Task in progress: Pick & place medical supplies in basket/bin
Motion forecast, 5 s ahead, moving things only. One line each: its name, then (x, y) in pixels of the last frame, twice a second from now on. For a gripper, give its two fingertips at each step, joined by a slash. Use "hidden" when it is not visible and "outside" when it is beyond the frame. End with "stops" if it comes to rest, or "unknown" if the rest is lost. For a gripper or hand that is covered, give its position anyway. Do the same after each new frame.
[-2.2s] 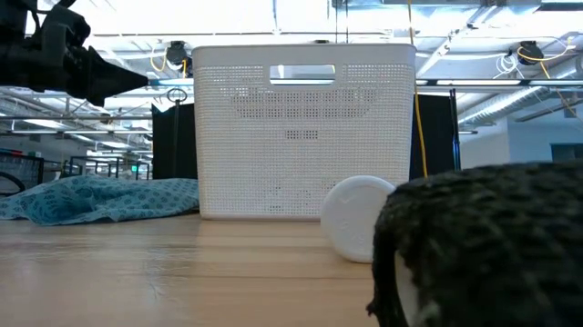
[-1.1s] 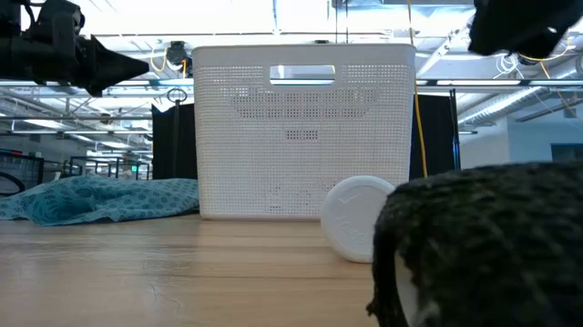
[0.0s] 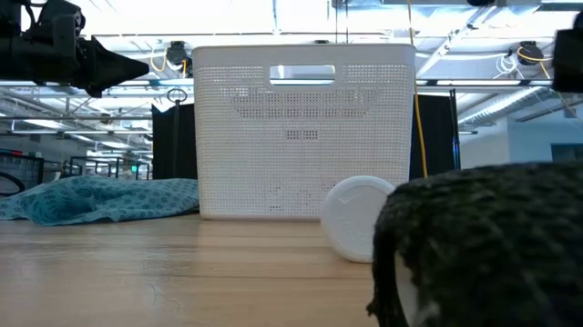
orange pill bottle: hidden hidden hidden hidden hidden (493, 6) hidden (334, 18) hidden hidden hidden
robot's left gripper: (150, 69)/(150, 68) (150, 75)/(150, 74) (150, 75)/(150, 74) (150, 76)/(150, 75) (150, 76)/(150, 75) (150, 77)/(150, 76) (150, 77)/(150, 76) (150, 82)/(150, 81) (149, 90)/(150, 89) stops
robot's right gripper: outside outside outside outside/(500, 32) outside outside outside outside (303, 113)/(302, 114) (276, 157)/(274, 157) (268, 185)/(266, 185)

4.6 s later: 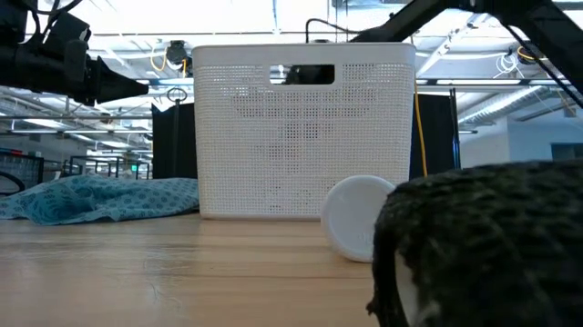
robot's left gripper: (149, 91)/(150, 91) (149, 93)/(150, 92) (149, 93)/(150, 92) (149, 98)/(149, 97) (149, 97)/(149, 96) (148, 98)/(149, 97) (148, 99)/(149, 98) (154, 36)/(152, 33) outside outside outside
robot's right gripper: (274, 168)/(272, 169) (270, 188)/(267, 188) (267, 166)/(264, 168) outside (421, 15)/(421, 15) (456, 31)/(455, 31) (466, 48)/(466, 48) (461, 52)/(461, 52) (468, 45)/(468, 45) (469, 42)/(469, 42) (467, 52)/(467, 52)

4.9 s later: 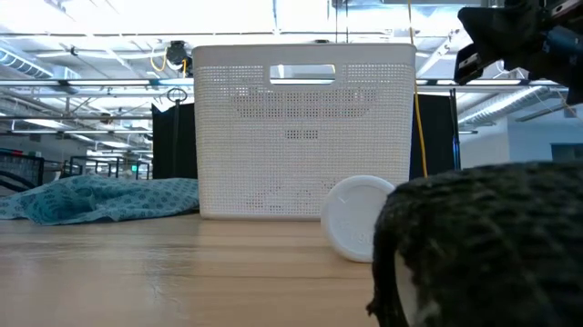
white pill bottle: (366, 219) (366, 219) (366, 219) (366, 219) (366, 219) (366, 219) (366, 219) (348, 218) (338, 180) hidden hidden
robot's left gripper: outside outside (431, 65)/(469, 22) (472, 54)/outside (379, 65)/outside (332, 121)/(413, 71) (307, 181)/(395, 147) (323, 252)/(414, 236) (348, 208)/(391, 195) outside outside
robot's right gripper: (468, 48)/(468, 48) (467, 49)/(467, 49) (469, 42)/(469, 42) (471, 35)/(471, 35) (469, 40)/(469, 40) (468, 43)/(468, 43) (468, 43)/(468, 43) (468, 45)/(468, 45) (467, 47)/(467, 47) (468, 46)/(468, 46) (483, 35)/(483, 35)

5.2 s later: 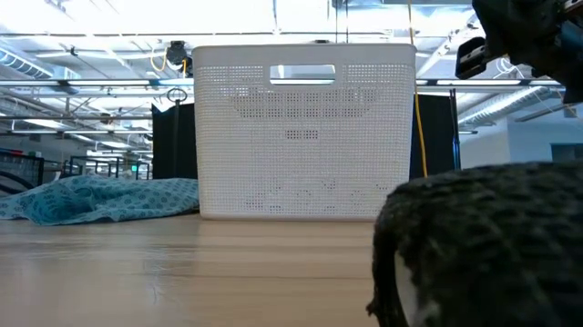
robot's left gripper: outside outside (241, 4)/outside (298, 87)/(300, 85) (286, 184)/(286, 184) (275, 196)/(277, 197) (284, 109)/(284, 113) (188, 26)/(188, 26) (174, 40)/(174, 40) (169, 88)/(169, 88) (169, 99)/(168, 99)
robot's right gripper: (483, 36)/(483, 36) (484, 36)/(484, 36) outside (472, 7)/(472, 7) (468, 13)/(468, 13) (469, 13)/(469, 13) (469, 11)/(469, 11) (470, 10)/(470, 10) (464, 21)/(464, 21) (460, 30)/(460, 30) (429, 6)/(429, 6)

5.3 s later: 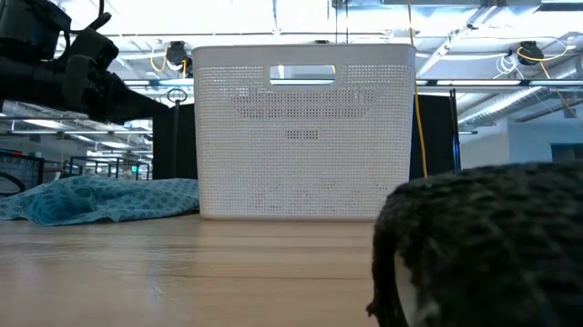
dark bandage roll: (487, 259) (487, 259) (487, 259) (486, 254) (484, 248) (503, 226) hidden hidden hidden hidden hidden
robot's left gripper: (171, 109)/(170, 109) (173, 98)/(172, 97) (174, 79)/(173, 77) (174, 73)/(174, 72) (174, 81)/(174, 80) (174, 88)/(174, 87) (173, 95)/(173, 94) (173, 97)/(173, 96) (174, 85)/(174, 84) (174, 80)/(174, 80) (173, 95)/(173, 95)
robot's right gripper: outside outside outside/(563, 42) outside/(525, 133) outside outside outside outside outside/(483, 1) outside (315, 53)/(314, 55)

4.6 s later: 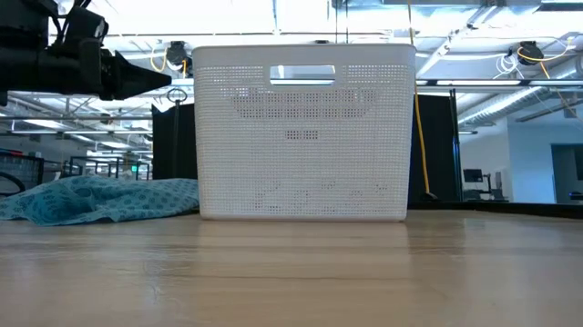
robot's left gripper: (174, 80)/(174, 80) (173, 98)/(173, 97) (173, 99)/(173, 99) (173, 99)/(173, 99) (173, 100)/(173, 100) (173, 103)/(172, 103) (172, 108)/(172, 108) (177, 135)/(177, 135) (201, 133)/(201, 133) (219, 147)/(219, 147) (236, 156)/(236, 156)
robot's right gripper: outside (305, 77)/(304, 78) (276, 152)/(275, 152) (281, 179)/(278, 177) (275, 204)/(271, 200) (279, 197)/(272, 190) (287, 134)/(283, 130) (319, 74)/(319, 74) (394, 68)/(394, 68) (400, 135)/(400, 135) (388, 149)/(388, 149)

